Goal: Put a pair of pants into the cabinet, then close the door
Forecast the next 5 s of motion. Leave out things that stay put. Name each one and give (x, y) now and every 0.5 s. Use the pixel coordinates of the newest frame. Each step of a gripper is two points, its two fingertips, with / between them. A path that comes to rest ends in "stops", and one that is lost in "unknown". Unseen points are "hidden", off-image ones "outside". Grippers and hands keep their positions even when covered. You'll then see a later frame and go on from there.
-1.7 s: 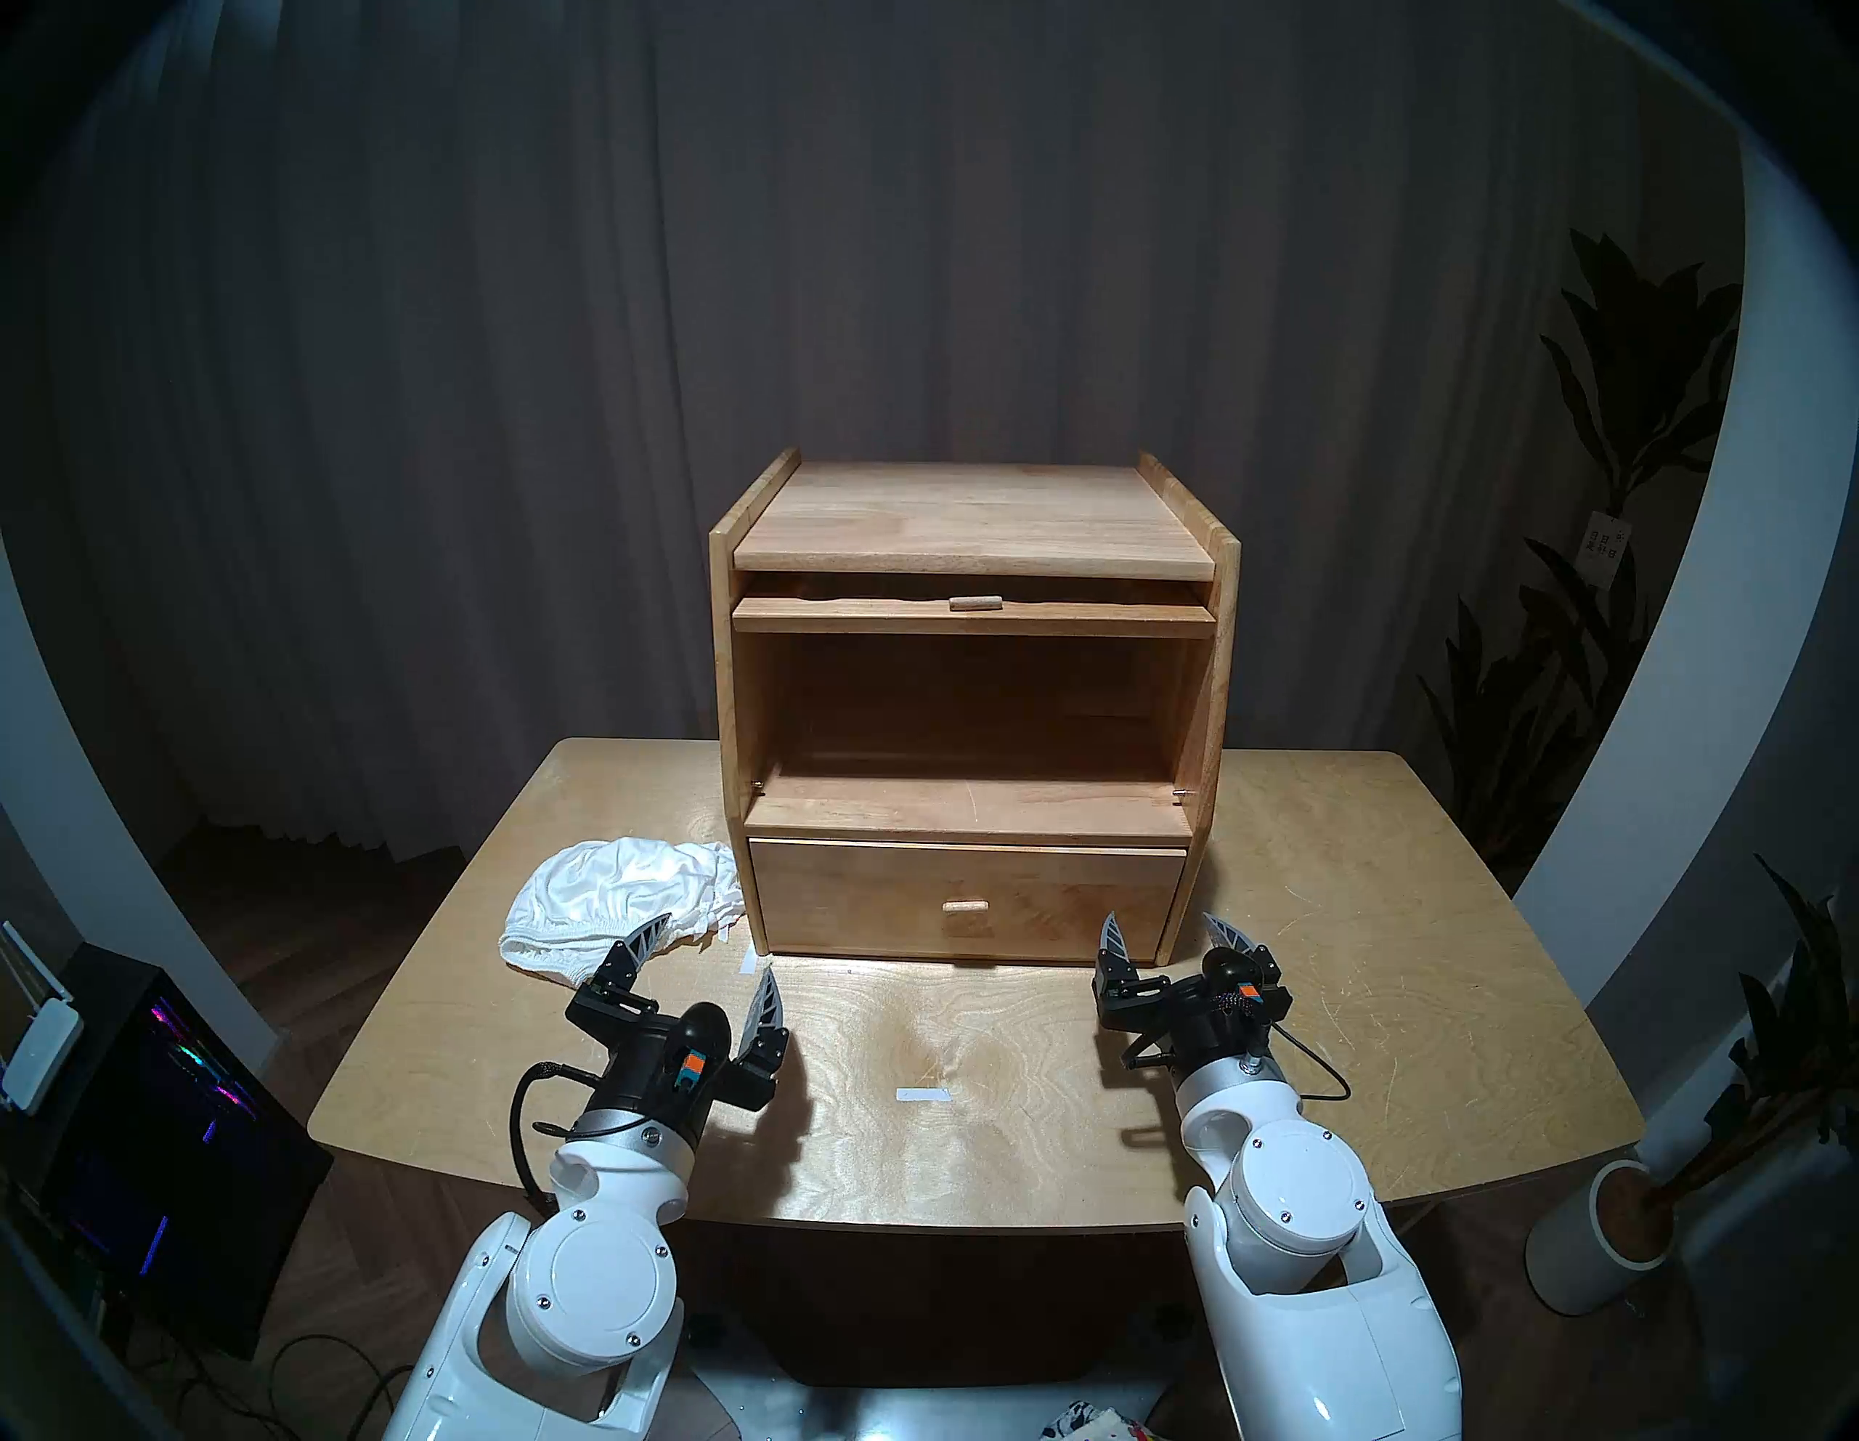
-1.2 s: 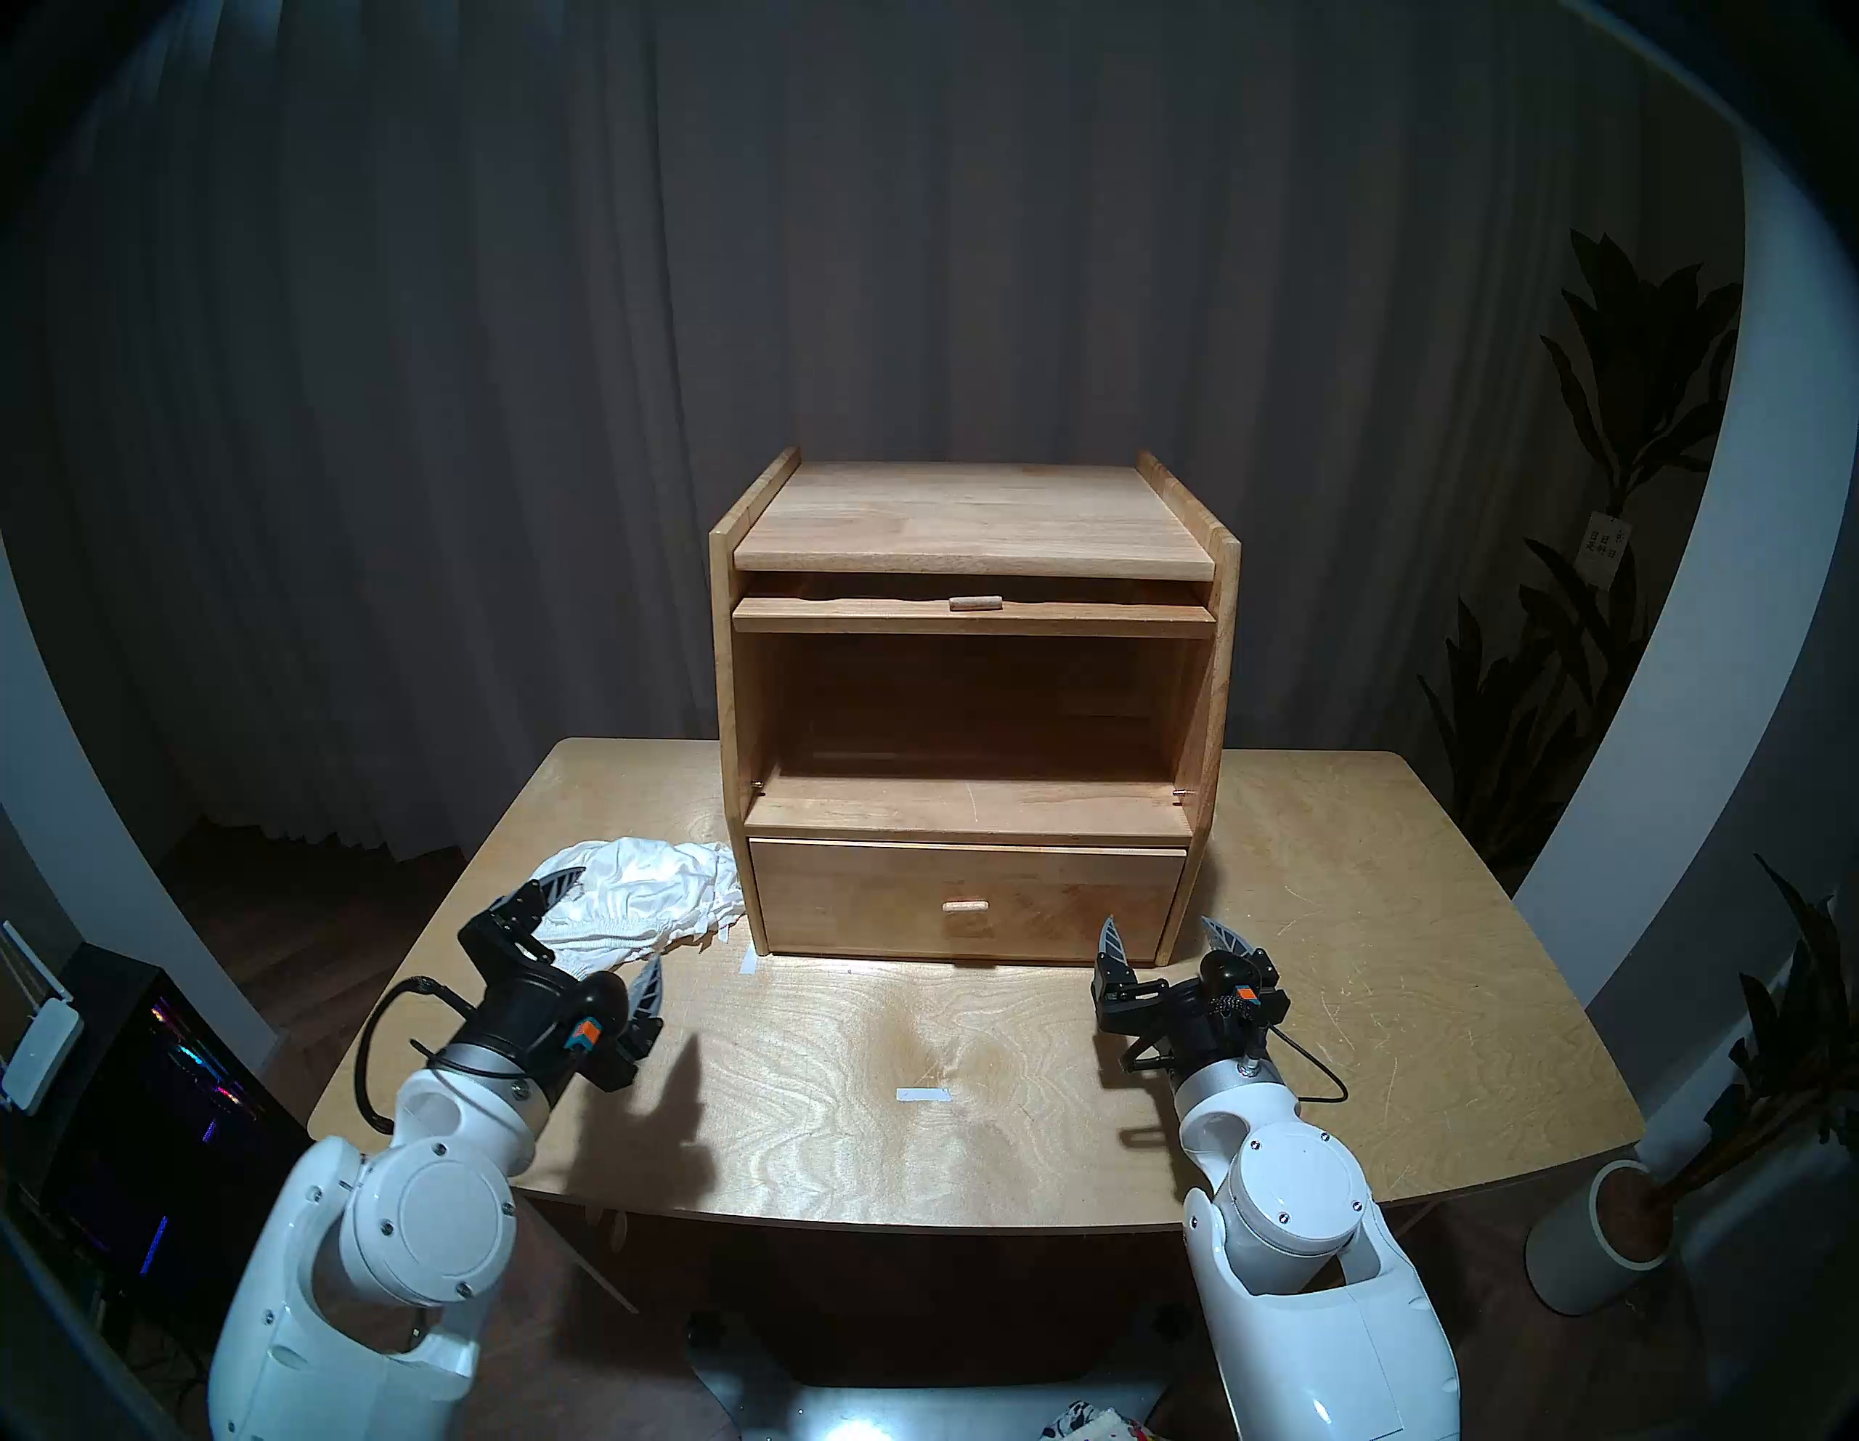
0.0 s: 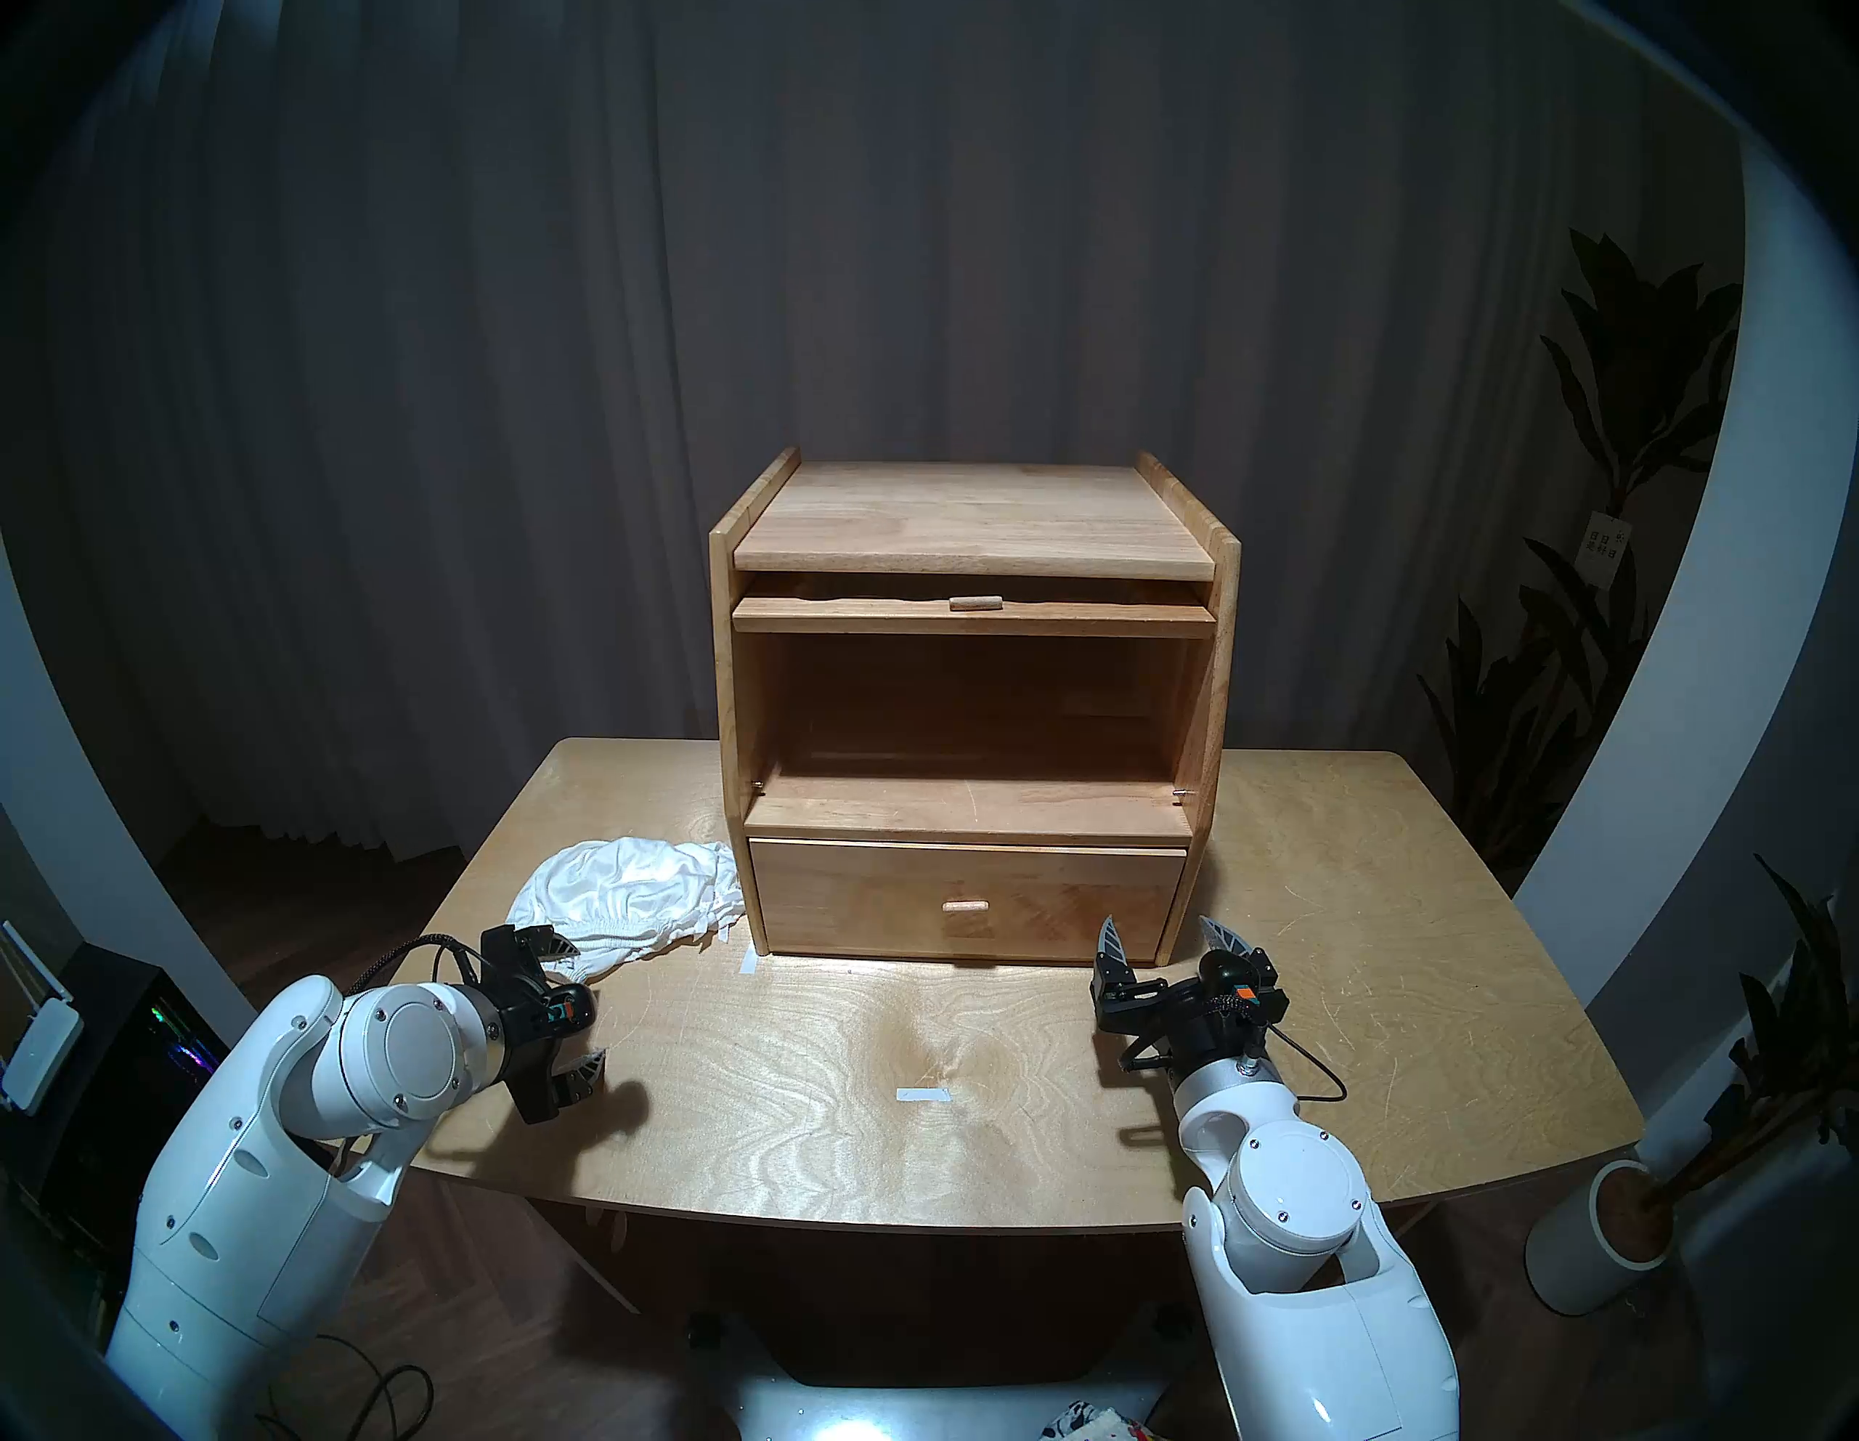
white pants: (616, 904) (618, 902) (630, 893) (650, 880) (667, 863) (680, 809) (736, 715) (896, 725) (925, 725) (916, 715) (906, 706)
robot's left gripper: (572, 966)/(593, 1054) (574, 929)/(595, 1009) (589, 891)/(608, 963) (634, 916)/(634, 918) (651, 841)/(653, 842) (641, 760)/(643, 761) (708, 654)/(710, 655) (870, 625)/(873, 626) (929, 720)/(931, 721) (904, 700)/(907, 700) (839, 678)/(841, 678)

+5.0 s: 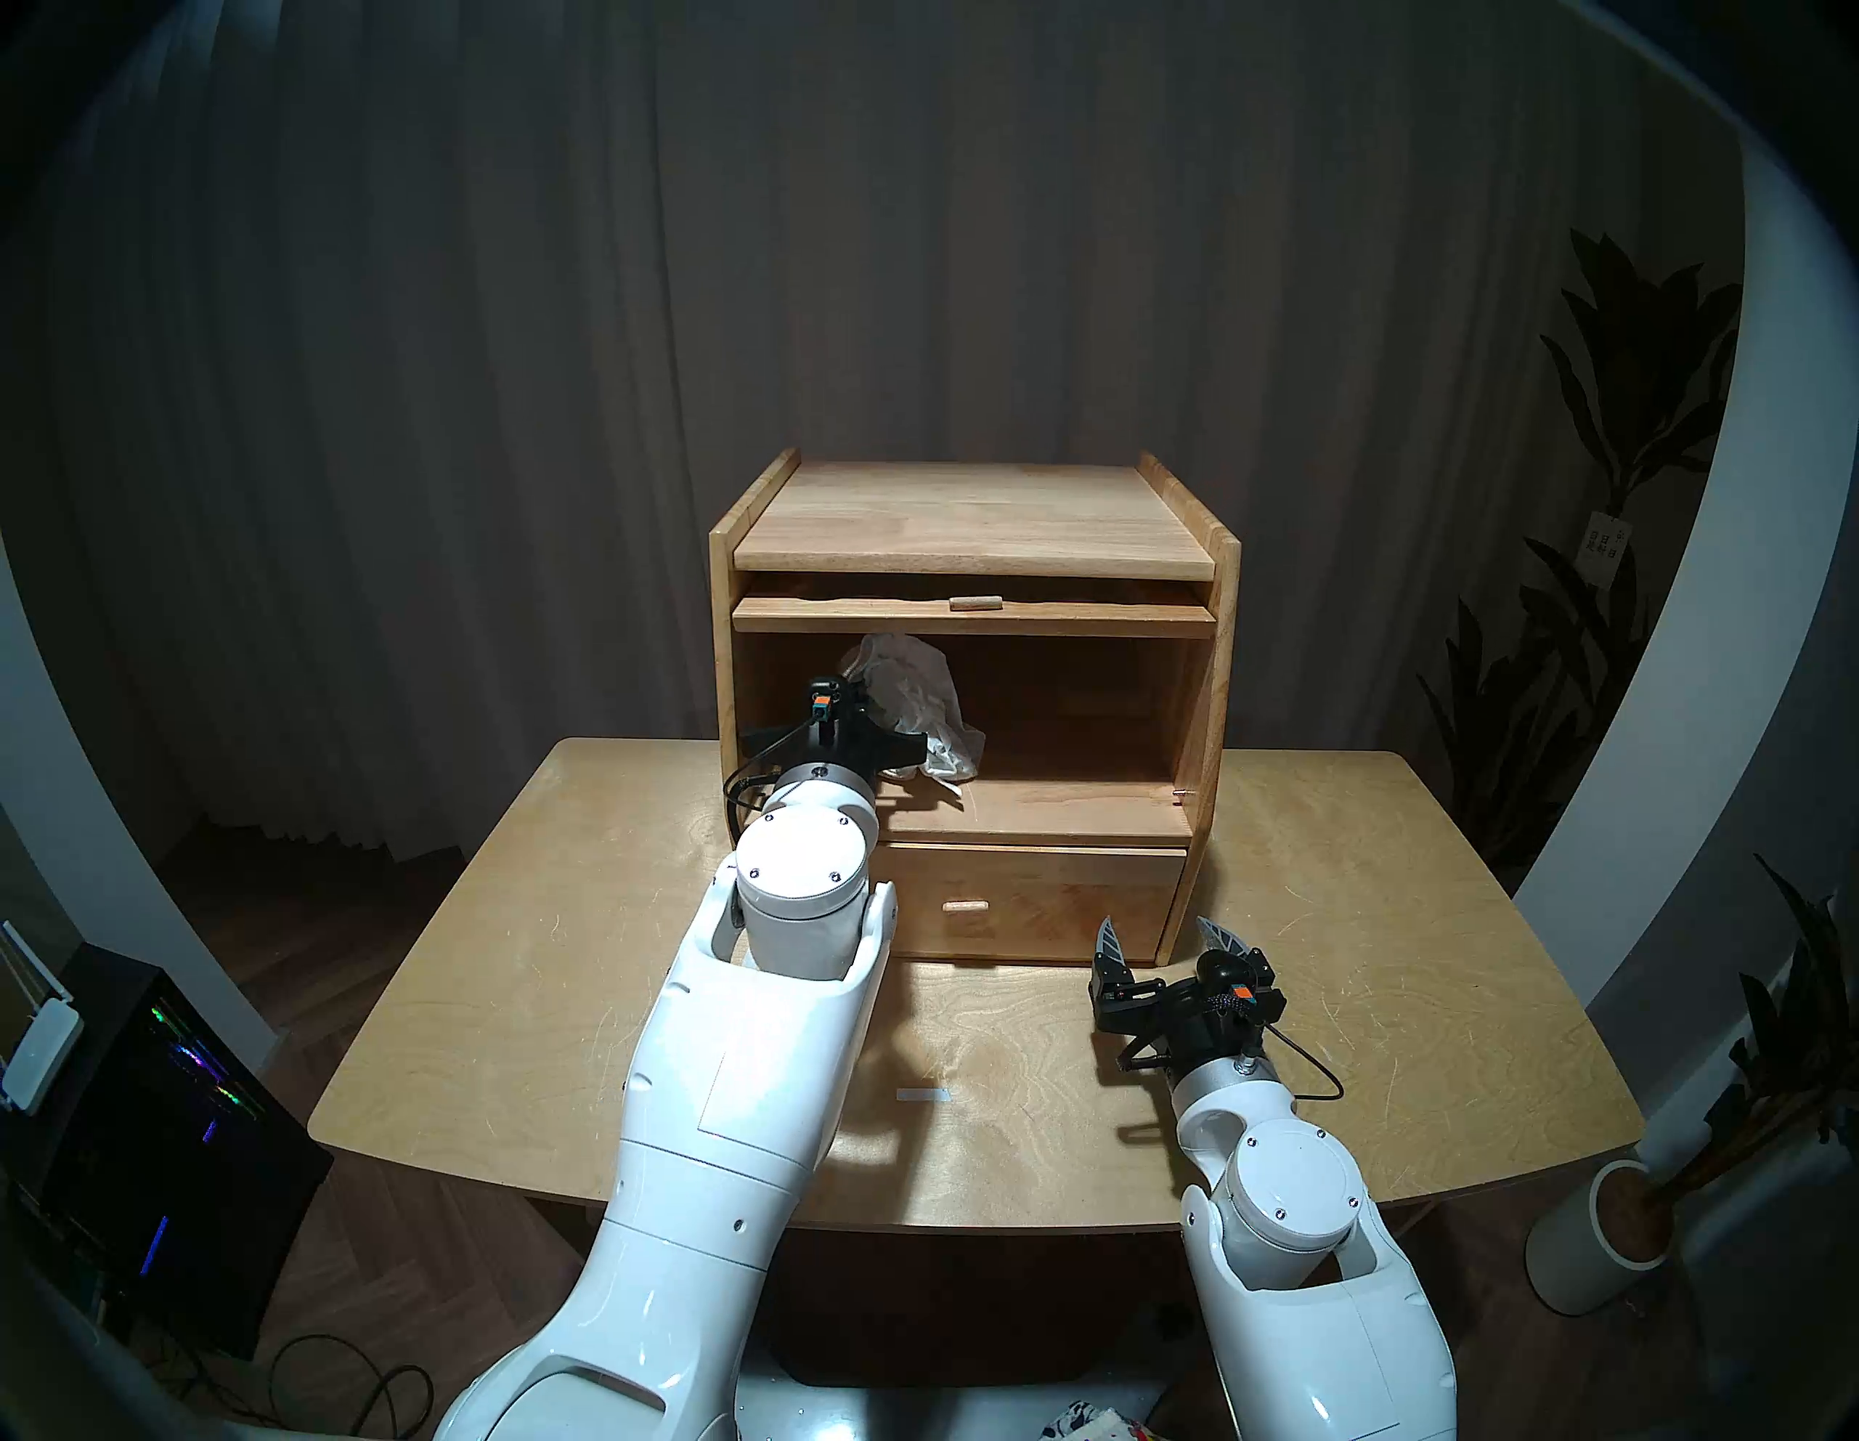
robot's left gripper: (839, 678)/(841, 678) (866, 656)/(869, 656) (857, 660)/(909, 656) (922, 721)/(1007, 716) (905, 682)/(997, 675) (870, 721)/(967, 716) (825, 701)/(930, 697) (632, 680)/(747, 675) (475, 754)/(590, 751) (422, 804)/(529, 802) (507, 796)/(608, 799)
robot's right gripper: (1184, 917)/(1100, 920) (1184, 916)/(1100, 919) (1186, 913)/(1101, 916) (1186, 914)/(1101, 917) (1185, 918)/(1100, 921) (1183, 924)/(1099, 927) (1181, 928)/(1097, 931) (1180, 926)/(1097, 930) (1180, 923)/(1097, 927) (1180, 922)/(1097, 925) (1248, 839)/(1158, 844)

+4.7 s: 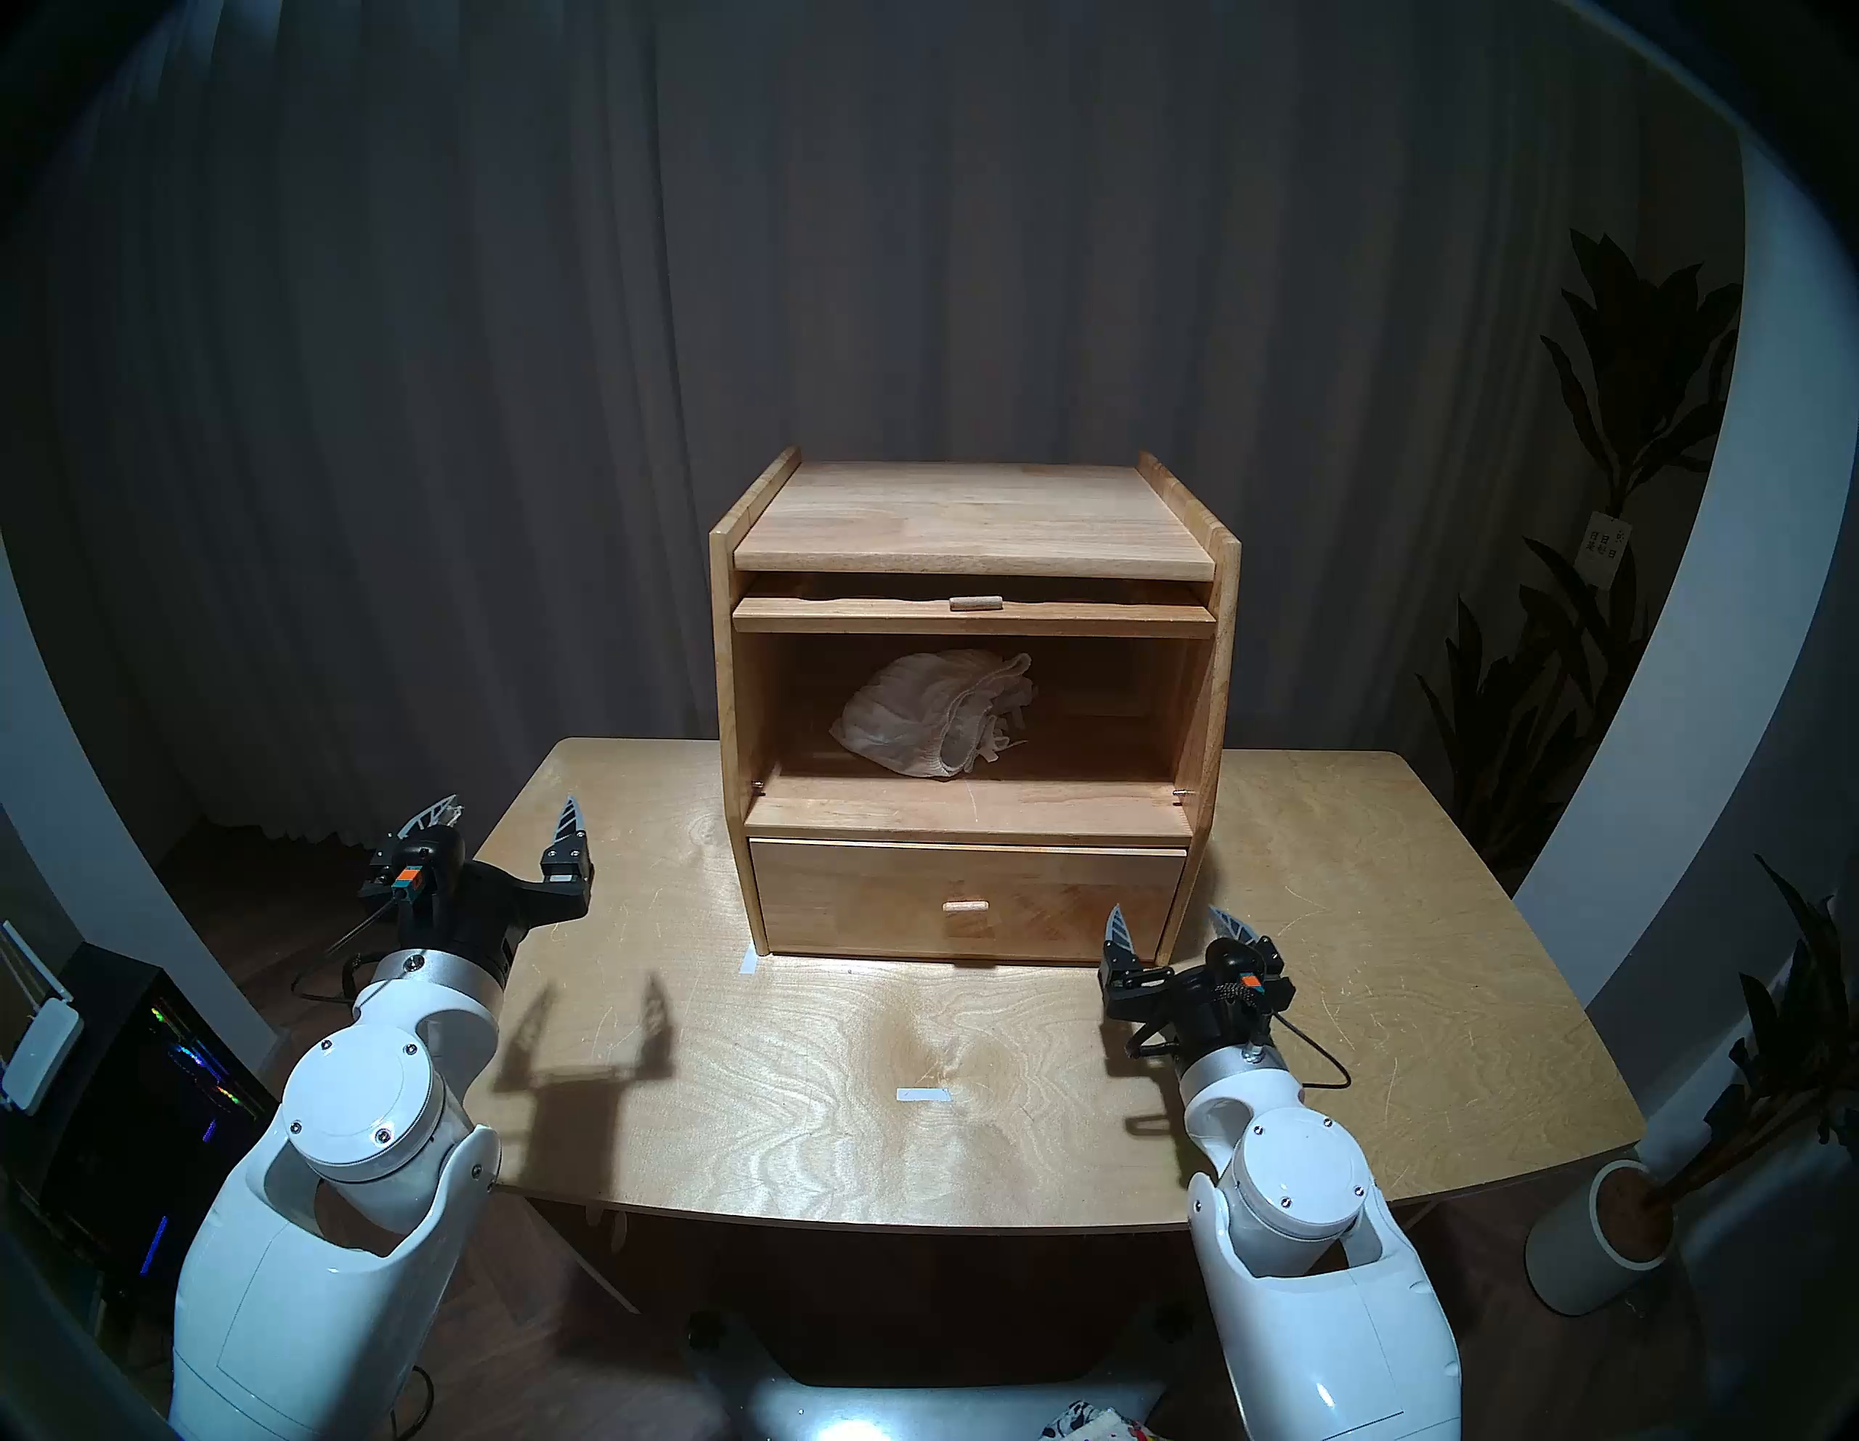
robot's left gripper: (455, 803)/(560, 803) (524, 796)/(623, 801) (529, 806)/(625, 812) (502, 807)/(597, 813) (481, 792)/(572, 804) (466, 824)/(552, 842) (455, 795)/(542, 823) (448, 777)/(534, 806) stops
robot's right gripper: (1196, 902)/(1111, 905) (1264, 782)/(1169, 795) (1208, 635)/(1104, 692) (1128, 630)/(1061, 723) (1146, 645)/(1126, 739) (1061, 695)/(1005, 795) (1194, 587)/(1108, 682) (1144, 607)/(1102, 692) (1203, 624)/(1141, 700) (1174, 610)/(1136, 692) (1149, 580)/(1120, 662)

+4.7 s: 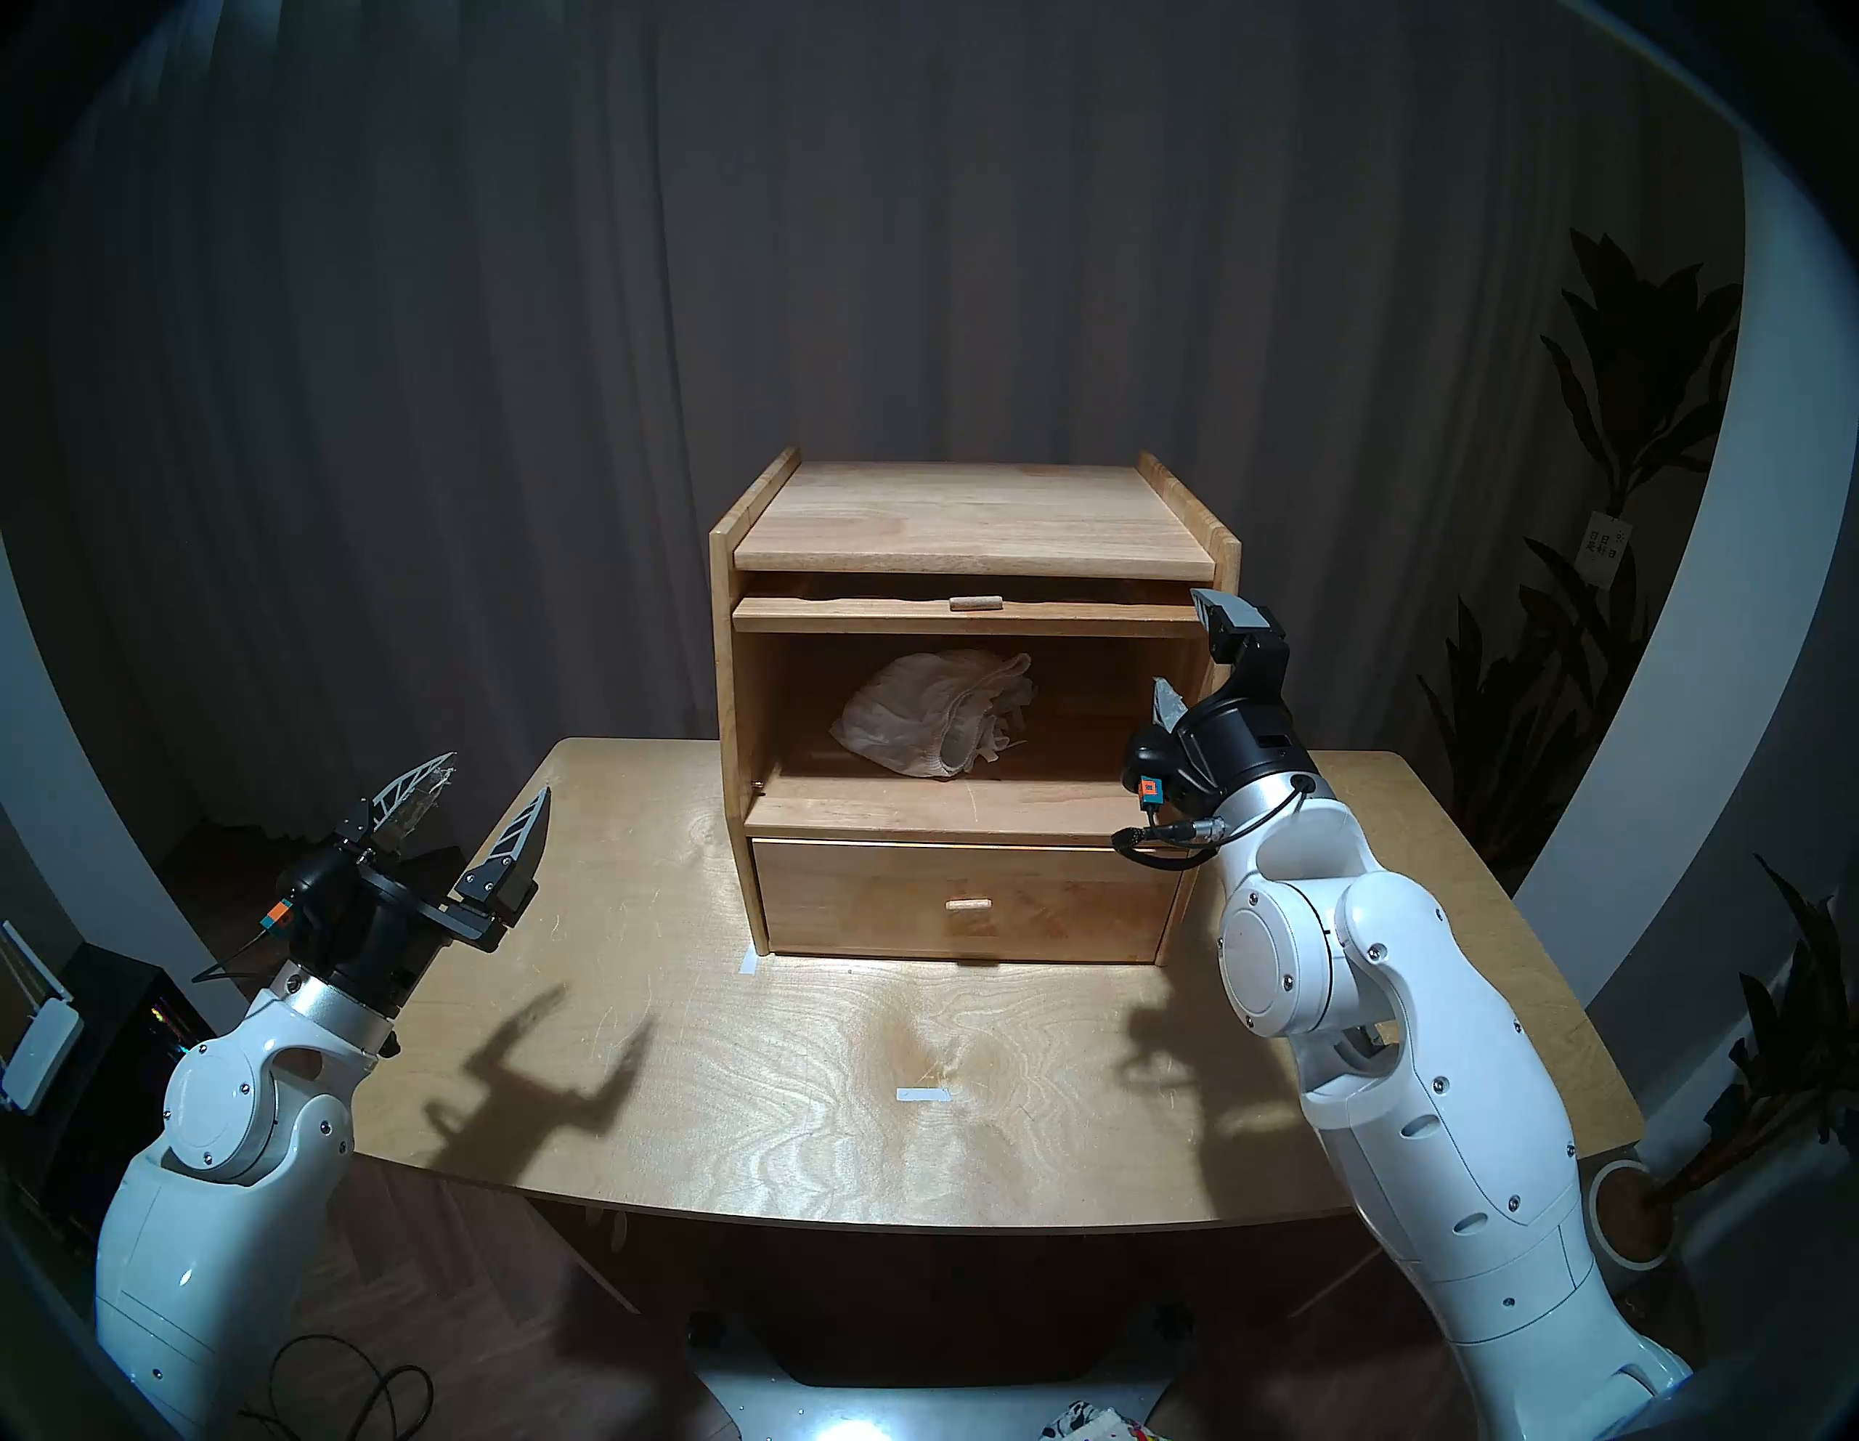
robot's right gripper: (1182, 593)/(1150, 674) (1129, 589)/(1099, 671) (1131, 612)/(1104, 690) (1083, 592)/(1064, 669) (1073, 571)/(1064, 604) (1090, 601)/(1086, 614) (1084, 612)/(1082, 623) (1053, 653)/(1051, 659) (1126, 647)/(1098, 728) (1101, 647)/(1076, 729) (1036, 589)/(1008, 673)

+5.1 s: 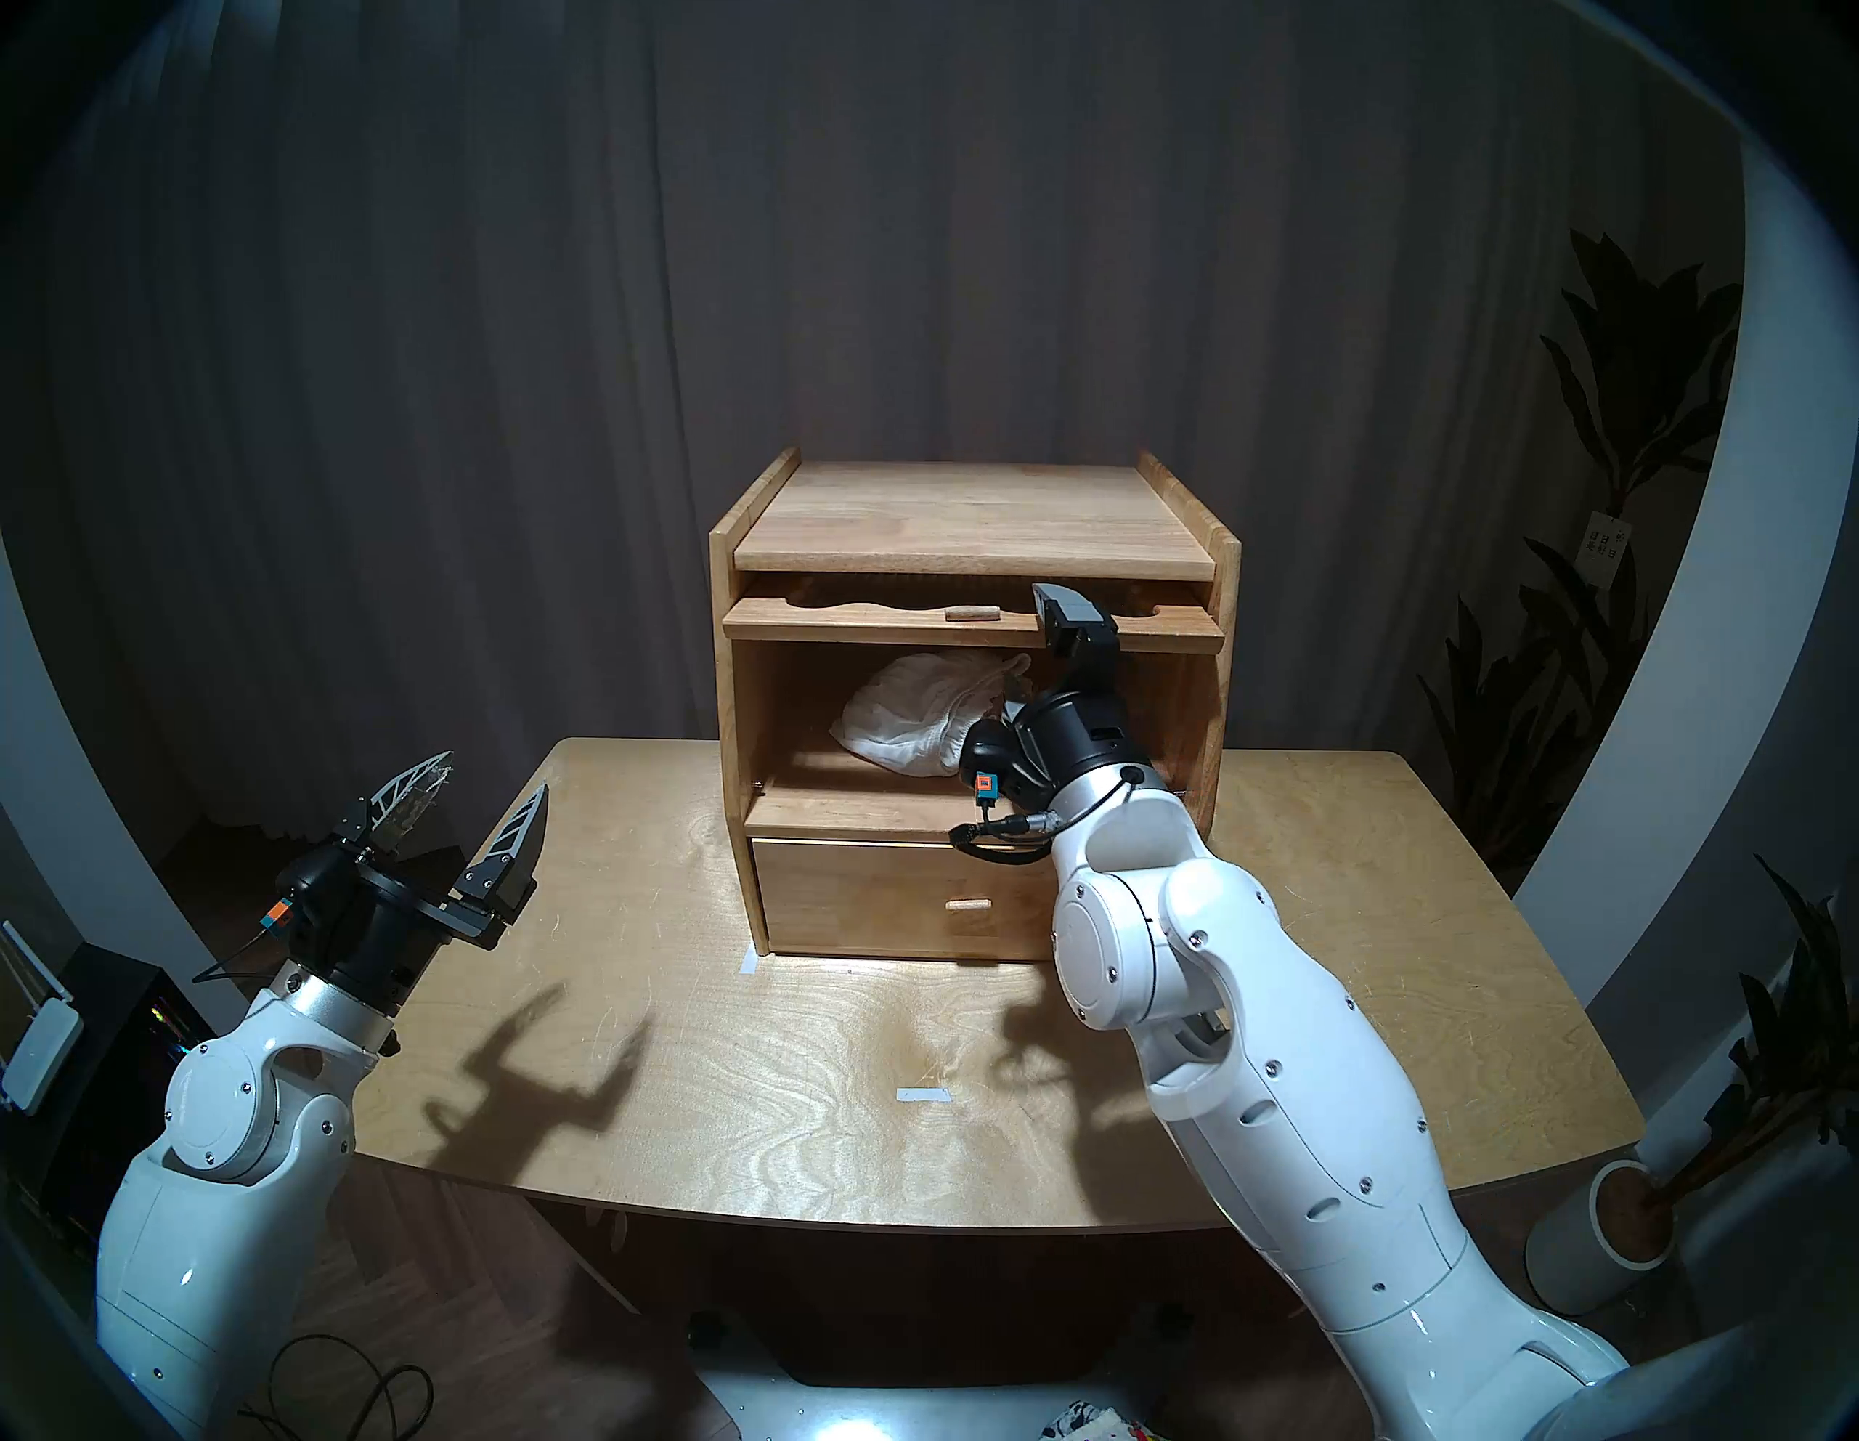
robot's right gripper: (1026, 590)/(999, 672) (1012, 590)/(1008, 602) (1025, 617)/(1020, 628) (1052, 633)/(1047, 644) (1045, 649)/(1041, 659) (1035, 675)/(1032, 682) (1066, 685)/(1036, 749) (1063, 682)/(1022, 768) (1077, 634)/(1039, 714) (1049, 593)/(1036, 622) (1050, 614)/(1037, 643)

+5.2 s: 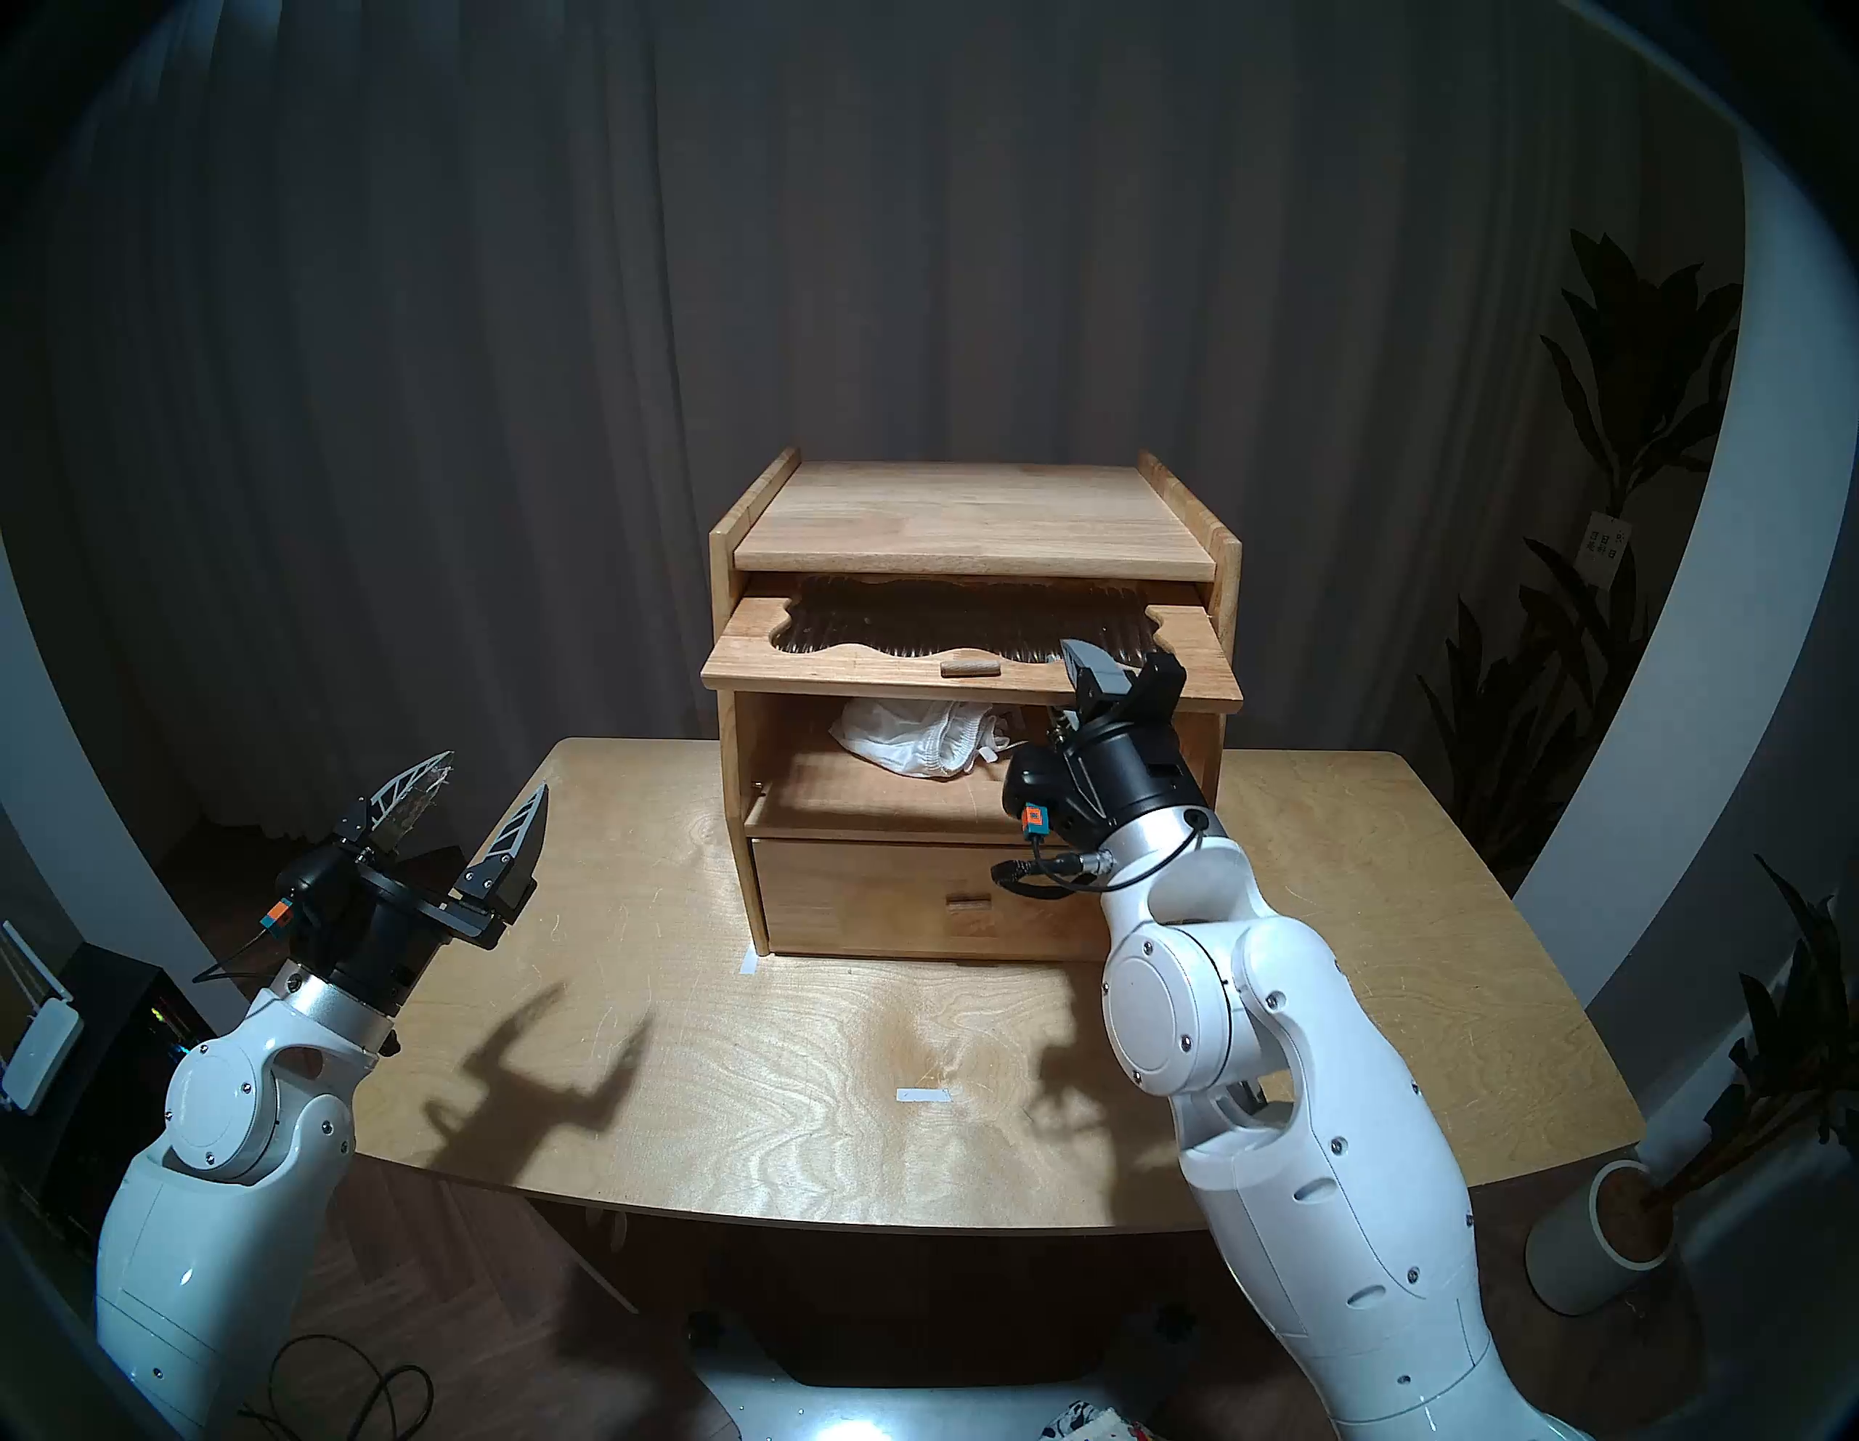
robot's right gripper: (1055, 637)/(1045, 657) (1121, 666)/(1114, 677) (1135, 671)/(1129, 681) (1208, 665)/(1160, 739) (1169, 626)/(1120, 704) (1072, 637)/(1028, 715) (1061, 666)/(1054, 677) (1092, 697)/(1087, 705) (1127, 665)/(1081, 742) (1102, 642)/(1087, 667) (1085, 673)/(1078, 684)

